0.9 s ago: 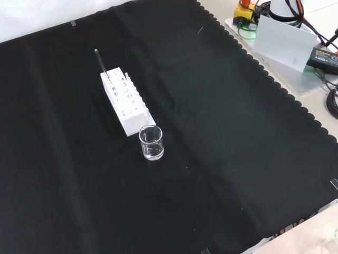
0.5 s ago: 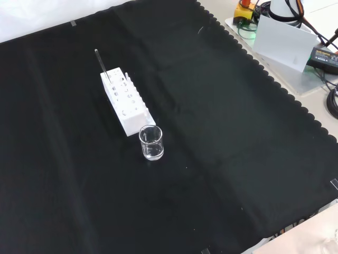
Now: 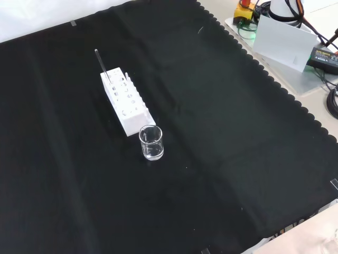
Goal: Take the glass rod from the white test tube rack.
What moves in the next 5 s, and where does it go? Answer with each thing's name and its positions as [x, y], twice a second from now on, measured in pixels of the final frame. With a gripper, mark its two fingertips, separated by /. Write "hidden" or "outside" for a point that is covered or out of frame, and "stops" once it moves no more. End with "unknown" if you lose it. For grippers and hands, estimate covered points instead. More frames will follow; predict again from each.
white and black robot gripper: outside outside outside outside outside outside outside outside [79, 5]/[121, 14] [72, 21]/[114, 27] [69, 33]/[110, 37]

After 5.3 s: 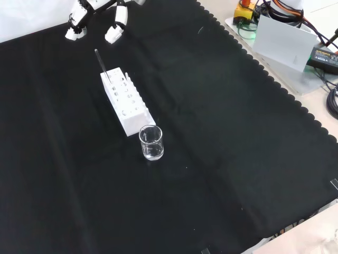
clear glass rod: [107, 75] [107, 75] [107, 75] [107, 75] [107, 75] [107, 75] [107, 75] [108, 74] [108, 70] [110, 62] [112, 51]
white and black robot gripper: [70, 38]/[109, 41] [73, 47]/[110, 49] [77, 54]/[111, 54] [79, 60]/[109, 58] [82, 62]/[108, 59] [85, 64]/[106, 61] [89, 65]/[104, 62] [96, 61]/[105, 60] [99, 56]/[107, 55] [102, 45]/[111, 46] [107, 32]/[116, 34]

